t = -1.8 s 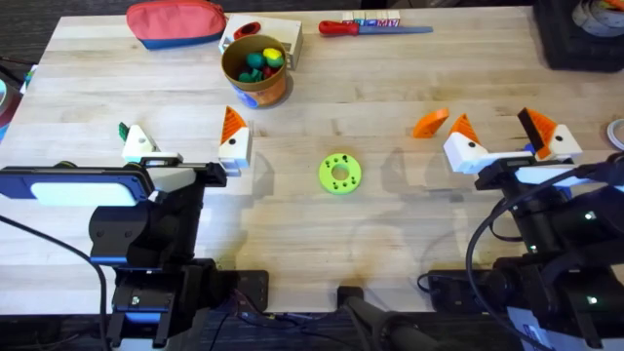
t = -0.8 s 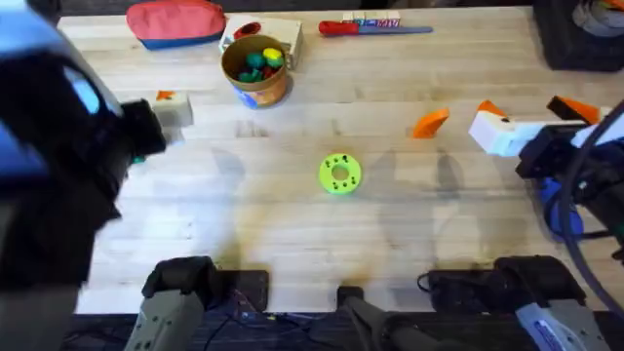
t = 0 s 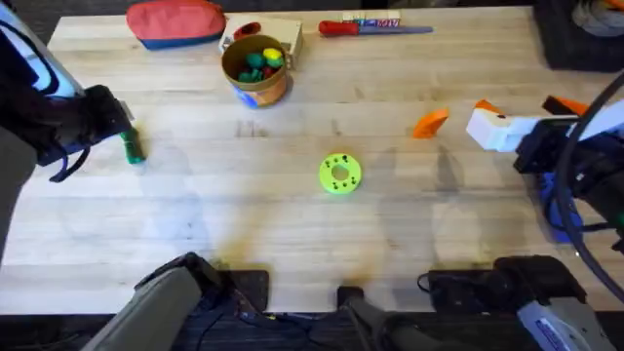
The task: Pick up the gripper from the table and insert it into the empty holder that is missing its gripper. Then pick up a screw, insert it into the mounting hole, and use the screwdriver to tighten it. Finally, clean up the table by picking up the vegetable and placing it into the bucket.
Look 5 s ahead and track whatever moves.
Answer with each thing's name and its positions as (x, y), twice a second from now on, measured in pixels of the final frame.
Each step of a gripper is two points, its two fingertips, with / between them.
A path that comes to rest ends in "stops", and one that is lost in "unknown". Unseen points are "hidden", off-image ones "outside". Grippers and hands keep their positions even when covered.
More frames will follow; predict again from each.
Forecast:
left gripper: (49, 125)/(109, 108) (164, 72)/(247, 85) (188, 74)/(278, 102) (213, 77)/(310, 119) (231, 93)/(328, 141) (240, 118)/(328, 161) (247, 122)/(330, 165) (248, 125)/(330, 164) stops
right gripper: (481, 99)/(547, 98) (481, 99)/(547, 98) (481, 99)/(547, 98) (481, 99)/(547, 98) (481, 99)/(547, 98) (481, 99)/(547, 98) (481, 99)/(547, 98) (481, 99)/(547, 98) (481, 99)/(547, 98) (463, 111)/(519, 95) (440, 126)/(485, 91)

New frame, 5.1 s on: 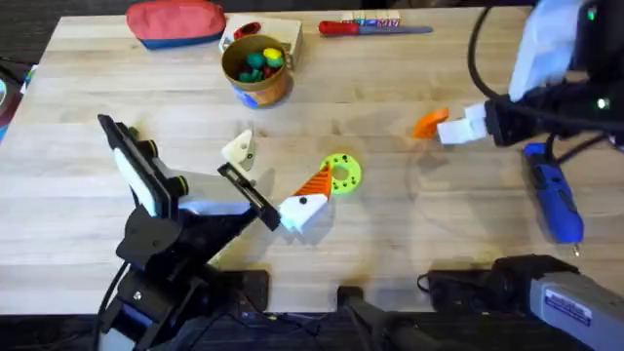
orange gripper finger piece: (430, 124) (430, 124) (430, 124) (434, 116) (442, 97) (381, 101) (299, 139) (283, 148) (274, 151) (268, 151) (276, 156)
left gripper: (251, 130)/(331, 164) (251, 130)/(331, 164) (251, 130)/(331, 164) (251, 130)/(331, 164) (251, 130)/(331, 164) (252, 130)/(332, 165) (259, 132)/(336, 172) (262, 134)/(338, 176) (264, 134)/(339, 180) (260, 134)/(336, 176) (298, 146)/(342, 186)
right gripper: (436, 129)/(478, 91) (429, 137)/(464, 95) (429, 135)/(450, 104) (437, 114)/(444, 108) (442, 93)/(449, 92) (379, 96)/(387, 105) (308, 129)/(316, 141) (293, 134)/(301, 147) (279, 136)/(287, 149) (271, 135)/(279, 148) (266, 146)/(283, 160)

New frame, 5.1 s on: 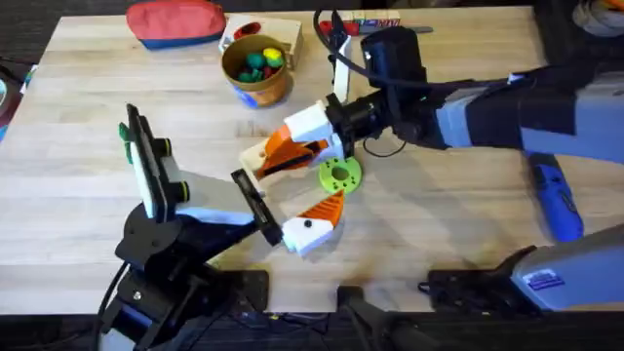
orange gripper finger piece: (278, 158) (277, 156) (270, 152) (266, 150) (264, 149) (262, 148) (261, 148) (266, 151) stops
left gripper: (308, 149)/(344, 189) (308, 149)/(342, 186) (302, 145)/(337, 176) (296, 140)/(334, 171) (294, 138)/(333, 170) (287, 136)/(332, 167) (285, 136)/(331, 166) (293, 137)/(335, 172) stops
right gripper: (265, 149)/(284, 164) (267, 145)/(287, 164) (278, 131)/(296, 156) (281, 134)/(292, 149) (279, 134)/(287, 146) (274, 130)/(282, 142) (272, 130)/(280, 141) (273, 131)/(288, 149) (286, 118)/(304, 140) (328, 97)/(350, 115) (333, 127)/(350, 132)

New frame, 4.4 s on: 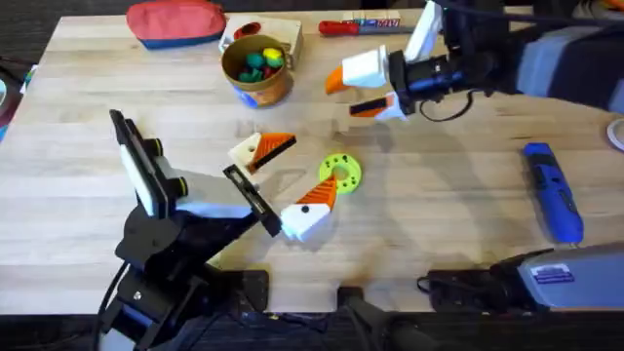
orange gripper finger piece: (268, 151) (268, 151) (268, 151) (268, 151) (268, 151) (268, 151) (280, 154) hidden (281, 155) stops
left gripper: (295, 137)/(336, 174) (295, 137)/(336, 174) (295, 137)/(336, 174) (295, 137)/(336, 174) (295, 137)/(336, 174) (295, 137)/(336, 174) (309, 145)/(344, 194) stops
right gripper: (327, 92)/(350, 111) (332, 121)/(350, 129) (338, 150)/(349, 146) (342, 161)/(348, 155) (340, 147)/(344, 143) (338, 98)/(342, 94) (294, 119)/(298, 115) (267, 146)/(271, 142) (265, 145)/(269, 141) (263, 151)/(270, 144) (261, 156)/(270, 147)

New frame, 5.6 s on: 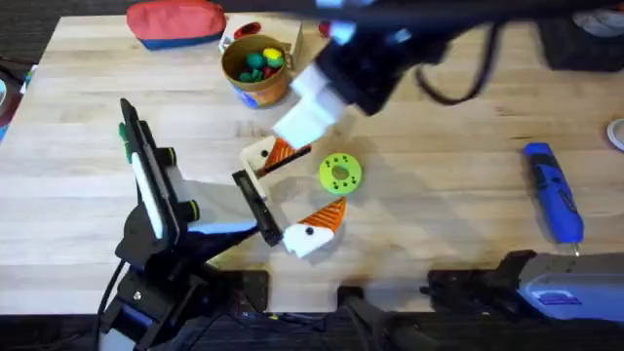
orange gripper finger piece: (282, 155) (282, 155) (282, 155) (290, 164) (300, 176) stops
small black screw: (264, 153) (264, 153) (264, 153) (270, 164) (279, 178) stops
blue electric screwdriver: (554, 195) (554, 195) (554, 195) (554, 195) (554, 195) (554, 195) (554, 195) (554, 195) (554, 195) (543, 193) (549, 142)
left gripper: (311, 147)/(345, 197) (311, 147)/(345, 197) (311, 147)/(345, 197) (318, 156)/(338, 186) (327, 169)/(329, 172) stops
right gripper: (275, 137)/(305, 101) (323, 146)/(355, 110) (359, 190)/(388, 149) (370, 223)/(397, 178) (384, 216)/(415, 177) (456, 141)/(516, 137) (520, 154)/(582, 161) (521, 166)/(571, 173) (519, 171)/(561, 175) (520, 167)/(557, 176) (540, 116)/(568, 125)

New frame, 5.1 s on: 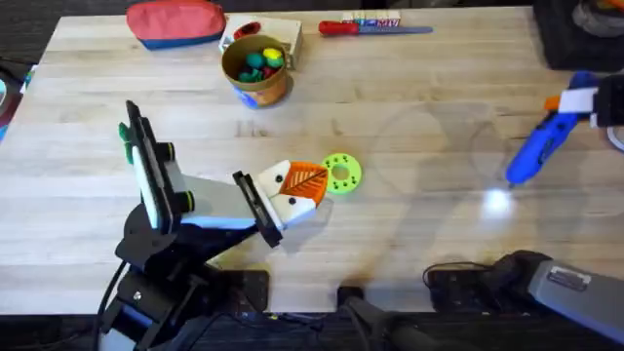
blue electric screwdriver: (551, 130) (444, 57) (320, 67) (261, 71) (259, 72) (259, 72) (259, 73) (260, 77) (256, 65) (247, 39) (340, 34)
right gripper: (545, 103)/(571, 112) (439, 25)/(466, 12) (296, 48)/(325, 16) (226, 54)/(255, 17) (223, 57)/(252, 20) (223, 57)/(252, 20) (223, 57)/(252, 20) (226, 60)/(254, 25) (223, 44)/(251, 20) (214, 7)/(242, 3) (312, 13)/(336, 3)

